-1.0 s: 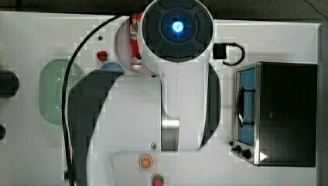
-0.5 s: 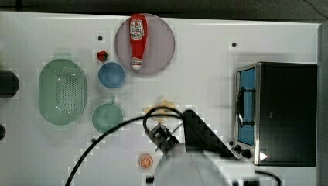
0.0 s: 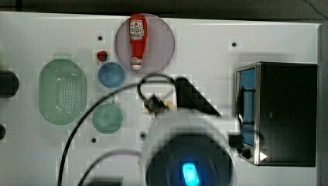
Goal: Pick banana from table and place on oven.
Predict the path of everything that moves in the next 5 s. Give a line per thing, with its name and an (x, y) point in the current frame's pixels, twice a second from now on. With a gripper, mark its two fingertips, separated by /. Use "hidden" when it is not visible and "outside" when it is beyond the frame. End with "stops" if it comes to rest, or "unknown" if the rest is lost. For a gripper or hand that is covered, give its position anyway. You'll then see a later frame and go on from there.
peeled yellow toy banana: (160, 110) hidden (160, 110) (160, 110) hidden hidden hidden (209, 71) (255, 95) hidden hidden
gripper: (187, 136)/(162, 108) (182, 121)/(164, 102) (174, 114)/(159, 97) (167, 123)/(154, 107) (167, 119)/(159, 108) (165, 111)/(161, 104) (169, 104)/(164, 96) (199, 83)/(194, 71) (261, 111)/(257, 101) (304, 132)/(298, 123) (302, 126)/(283, 109)

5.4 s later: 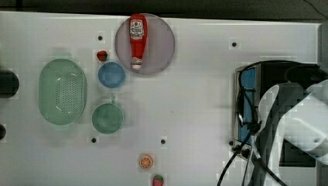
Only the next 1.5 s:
gripper: (307, 120)/(283, 102) (298, 117)/(268, 93) (209, 101)/(184, 72) (172, 115)/(151, 89)

